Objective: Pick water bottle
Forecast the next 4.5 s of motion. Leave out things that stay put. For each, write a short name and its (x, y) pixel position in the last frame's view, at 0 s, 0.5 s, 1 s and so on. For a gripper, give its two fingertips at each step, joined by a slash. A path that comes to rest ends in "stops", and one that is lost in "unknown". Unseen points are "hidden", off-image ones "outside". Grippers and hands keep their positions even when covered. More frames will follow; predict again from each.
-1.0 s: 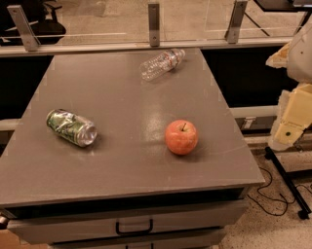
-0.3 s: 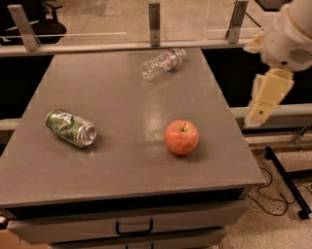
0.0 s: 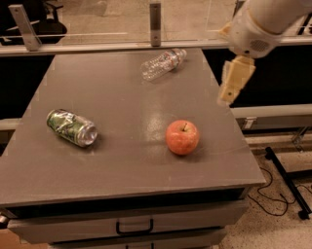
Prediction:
clear plastic water bottle: (162, 65) (162, 65) (162, 65) (162, 65) (162, 65) (162, 65) (162, 65) (162, 65) (161, 65) (155, 61)
robot gripper: (223, 104)/(218, 34) (210, 96)/(203, 28) (204, 92)/(195, 27) (194, 87)/(179, 25) (186, 80)/(166, 23) (180, 81)/(158, 32) (175, 82)/(149, 40) (168, 81)/(144, 50) (159, 76)/(146, 60) (153, 71)/(141, 56)

